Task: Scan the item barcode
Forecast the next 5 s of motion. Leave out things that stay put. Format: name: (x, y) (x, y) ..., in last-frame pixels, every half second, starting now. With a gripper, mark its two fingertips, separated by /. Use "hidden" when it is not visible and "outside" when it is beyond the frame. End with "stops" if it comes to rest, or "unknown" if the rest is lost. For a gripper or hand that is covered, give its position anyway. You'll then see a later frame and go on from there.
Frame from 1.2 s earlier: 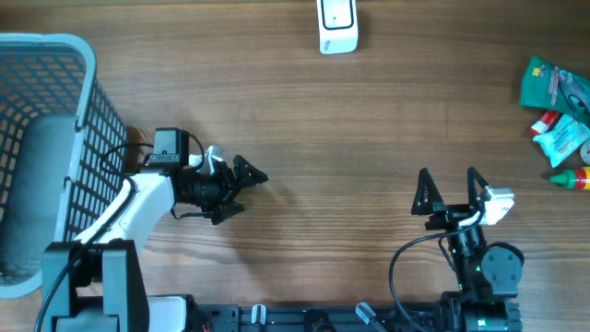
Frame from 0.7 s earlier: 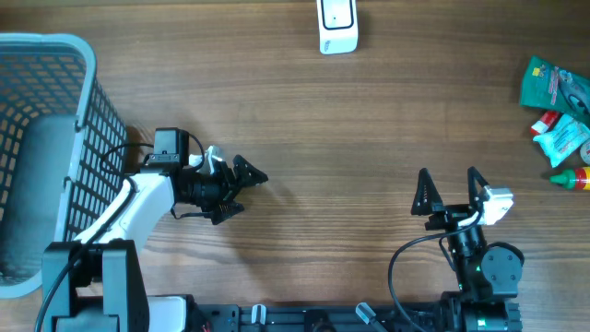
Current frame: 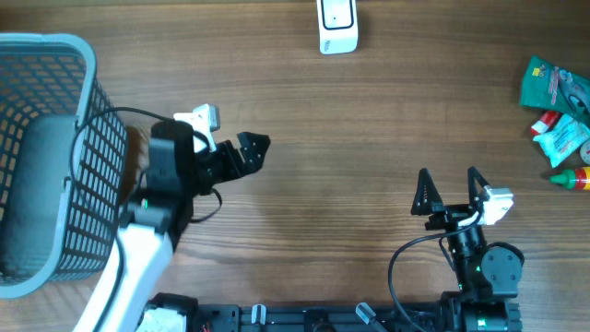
robot's left gripper: (232, 150)/(266, 140) (179, 146)/(224, 155) (167, 165)/(212, 169) (160, 178)/(204, 174) (158, 178)/(203, 174) stops

